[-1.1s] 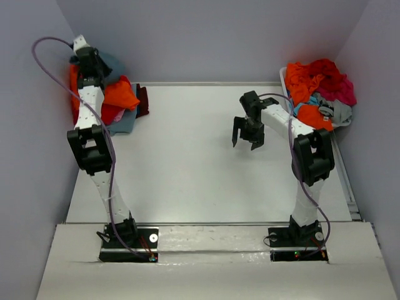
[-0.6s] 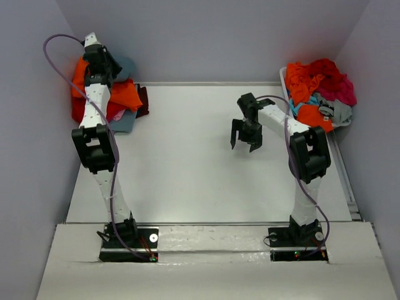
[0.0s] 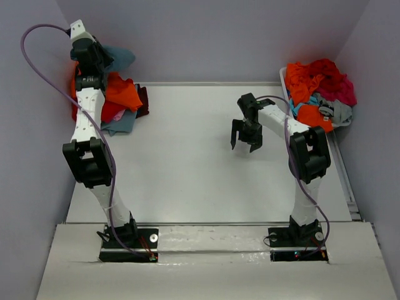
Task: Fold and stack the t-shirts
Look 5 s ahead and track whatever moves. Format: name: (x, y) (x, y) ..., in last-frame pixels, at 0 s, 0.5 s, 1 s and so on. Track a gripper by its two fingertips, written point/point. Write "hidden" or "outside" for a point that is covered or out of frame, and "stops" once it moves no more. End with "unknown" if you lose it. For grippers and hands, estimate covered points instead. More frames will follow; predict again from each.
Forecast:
folded blue-gray t-shirt: (105, 61) (103, 60) (99, 56) (86, 42) (90, 63) (96, 69) (107, 74) (107, 77) (106, 80) (104, 82) (104, 84)
robot's left gripper: (101, 52)/(104, 51) (91, 24)/(93, 22) (96, 54)/(99, 52) (80, 31)/(82, 30) (86, 55)/(89, 54) (98, 68)/(100, 66) (110, 79)/(113, 77) (96, 84)/(100, 81) (83, 98)/(92, 86) (74, 87)/(86, 73) (97, 65)/(109, 56)
robot's right gripper: (233, 148)/(250, 151) (235, 152)/(252, 154) (234, 155)/(251, 158) (232, 153)/(249, 156) (231, 155)/(248, 156) (229, 156)/(246, 157) (229, 160)/(246, 161) (228, 161)/(245, 162) stops

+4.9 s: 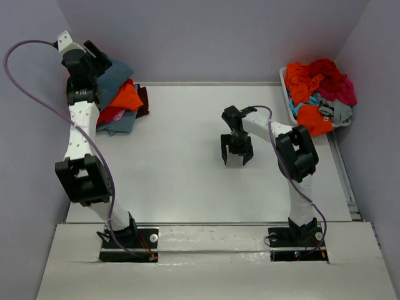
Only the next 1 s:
robot's left gripper: (90, 64)/(104, 54) (107, 90)/(118, 81) (103, 92)/(115, 82)
robot's right gripper: (226, 164)/(243, 164) (227, 164)/(244, 165) (224, 150)/(242, 150)

